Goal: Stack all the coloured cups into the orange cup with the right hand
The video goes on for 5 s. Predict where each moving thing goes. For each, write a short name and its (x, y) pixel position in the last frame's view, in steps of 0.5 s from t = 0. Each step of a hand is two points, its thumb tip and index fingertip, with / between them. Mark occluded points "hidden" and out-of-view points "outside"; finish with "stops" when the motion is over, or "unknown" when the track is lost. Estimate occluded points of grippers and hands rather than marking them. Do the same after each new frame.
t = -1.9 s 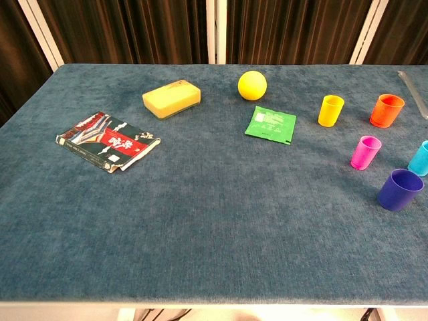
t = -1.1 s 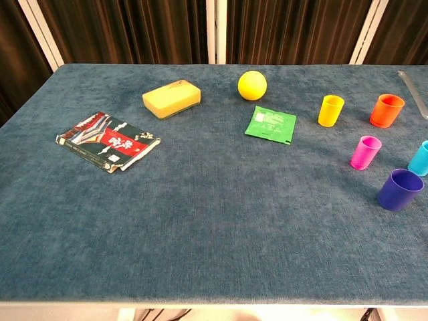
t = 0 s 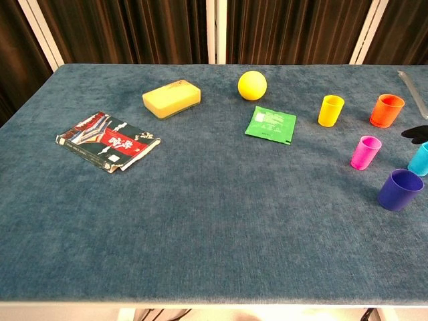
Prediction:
dark blue cup: (400, 189) (400, 189) (400, 190) (403, 182) (415, 94) (410, 55) (397, 69) (397, 85) (398, 91) (391, 104) (387, 110)
right hand: (427, 184)/(402, 134) (424, 203)/(385, 154) (412, 207)/(380, 170) (411, 195)/(389, 169) outside (408, 66)/(394, 45) (400, 75)/(388, 57) (399, 90)/(388, 74) (402, 97)/(386, 78) (383, 98)/(359, 56) (354, 106)/(328, 60)

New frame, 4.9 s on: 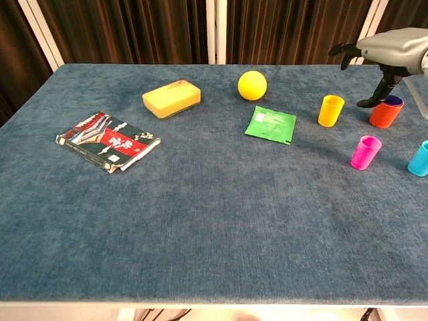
yellow cup: (330, 111) (330, 111) (331, 110) (347, 93) (386, 74) (397, 84) (398, 89) (387, 108) stops
right hand: (357, 104)/(329, 54) (343, 111)/(323, 81) (335, 115)/(321, 97) (350, 97)/(339, 82) (389, 78)/(381, 45) (401, 88)/(389, 74) (401, 93)/(389, 80) (412, 88)/(384, 39) (427, 108)/(411, 92) (427, 151)/(413, 120) (427, 164)/(418, 139)

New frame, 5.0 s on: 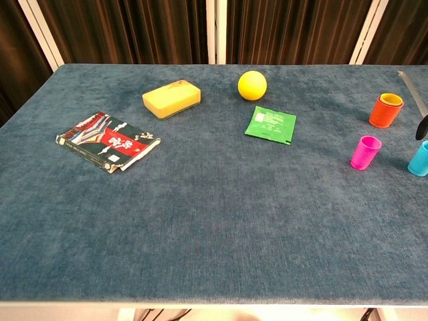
light blue cup: (423, 159) (423, 159) (423, 158) (425, 119) (415, 86) (402, 85) (393, 98) (387, 108) stops
right hand: (427, 164)/(418, 139) (427, 163)/(411, 146) (427, 161)/(413, 148) (427, 120)/(419, 108) (416, 90)/(408, 77) (401, 91)/(393, 78) (392, 89)/(381, 68) (372, 93)/(349, 66) (383, 139)/(350, 111) (377, 153)/(349, 126) (372, 162)/(349, 138)

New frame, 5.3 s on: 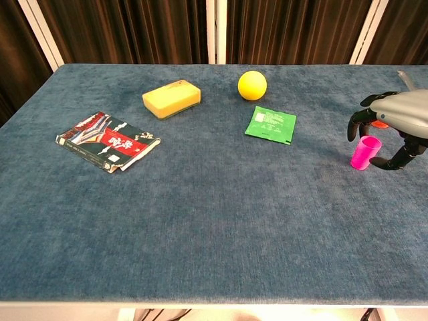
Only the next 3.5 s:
pink cup: (366, 152) (366, 152) (367, 151) (381, 110) (397, 77) (402, 85) (395, 92) (387, 106)
right hand: (370, 160)/(350, 140) (368, 158)/(353, 144) (368, 156)/(356, 144) (381, 115)/(370, 103) (395, 82)/(387, 70) (399, 88)/(392, 78) (394, 92)/(385, 82) outside

